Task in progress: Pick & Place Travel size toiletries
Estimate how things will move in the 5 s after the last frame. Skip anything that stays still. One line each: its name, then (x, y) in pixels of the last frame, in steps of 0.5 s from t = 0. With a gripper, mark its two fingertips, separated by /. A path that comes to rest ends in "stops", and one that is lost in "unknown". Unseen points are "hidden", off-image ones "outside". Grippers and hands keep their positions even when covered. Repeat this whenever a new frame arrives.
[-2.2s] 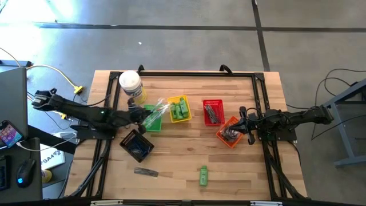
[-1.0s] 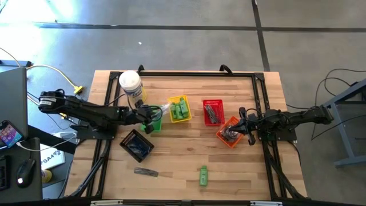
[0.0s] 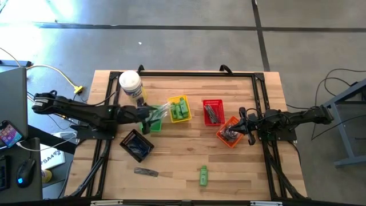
robot's left gripper: (158, 109)/(160, 119) (153, 124)/(153, 125) (146, 132)/(146, 132) (147, 131)/(147, 131) (147, 129)/(147, 129) stops

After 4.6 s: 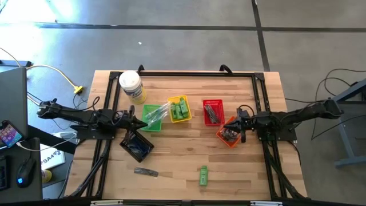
robot's left gripper: (148, 125)/(148, 125) (148, 127)/(148, 127) (147, 128)/(147, 130) (144, 135)/(142, 139) (149, 153)/(148, 157) (154, 176)/(152, 182) (153, 169)/(149, 183) (151, 167)/(148, 179) (150, 169)/(148, 176) (153, 174)/(153, 175) (157, 176)/(157, 176)

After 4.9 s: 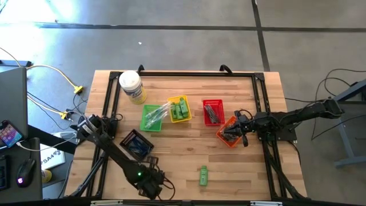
dark grey flat packet: hidden hidden (161, 161) (152, 147) (148, 144) (154, 142) (158, 135) (161, 133) (164, 132) (165, 132) (173, 125)
robot's left gripper: (155, 175)/(155, 175) (163, 176)/(163, 176) (168, 165)/(168, 165) (157, 144)/(157, 144) (151, 141)/(151, 141) (157, 138)/(157, 138) (161, 130)/(161, 130) (165, 127)/(165, 127) (168, 127)/(168, 127) stops
robot's right gripper: (224, 132)/(224, 132) (224, 132)/(224, 132) (225, 133)/(225, 133) (224, 132)/(224, 132) (225, 133)/(225, 133) (225, 132)/(225, 132) (228, 138)/(228, 138) (233, 138)/(233, 138) stops

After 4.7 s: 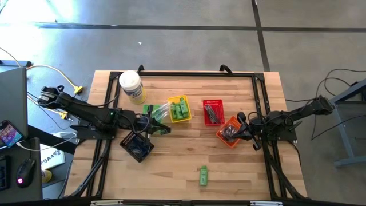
dark grey flat packet: (165, 132) (178, 120) (192, 109) (206, 97) (210, 106) (214, 114) (214, 117) (214, 116) (214, 113) (212, 112) (211, 111)
robot's left gripper: (168, 128)/(168, 128) (169, 123)/(169, 123) (188, 105)/(188, 105) (206, 94)/(206, 94) (214, 99)/(214, 99) (218, 107)/(218, 107) (218, 110)/(218, 110) (215, 112)/(215, 112) (215, 109)/(214, 109) (218, 106)/(215, 112) (203, 105)/(200, 109)
robot's right gripper: (232, 137)/(232, 137) (232, 135)/(232, 135) (231, 138)/(231, 138) (234, 144)/(234, 144) stops

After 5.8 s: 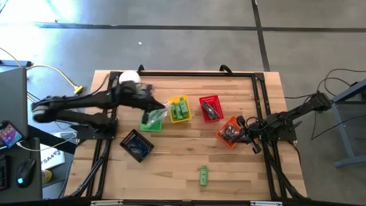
robot's left gripper: (166, 107)/(166, 107) (150, 116)/(150, 116) stops
robot's right gripper: (232, 142)/(232, 142) (232, 139)/(232, 139) (231, 134)/(231, 134) (230, 135)/(230, 135) (228, 133)/(228, 133) (226, 129)/(226, 129) (215, 150)/(215, 150) (211, 174)/(211, 174) (204, 168)/(204, 160) (204, 171)/(208, 166) (202, 181)/(211, 176)

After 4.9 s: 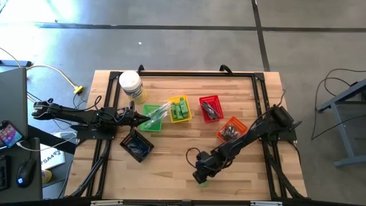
small green bottle: (204, 177) (203, 175) (202, 173) (202, 168) (204, 155) (206, 142) (214, 129) (230, 124) stops
robot's right gripper: (200, 181)/(208, 176) (200, 181)/(208, 174) (200, 179)/(205, 170) (205, 169)/(207, 162) (205, 165)/(205, 160) (195, 166)/(194, 160) (213, 134)/(211, 127) (229, 127)/(227, 121) (230, 130)/(228, 124) stops

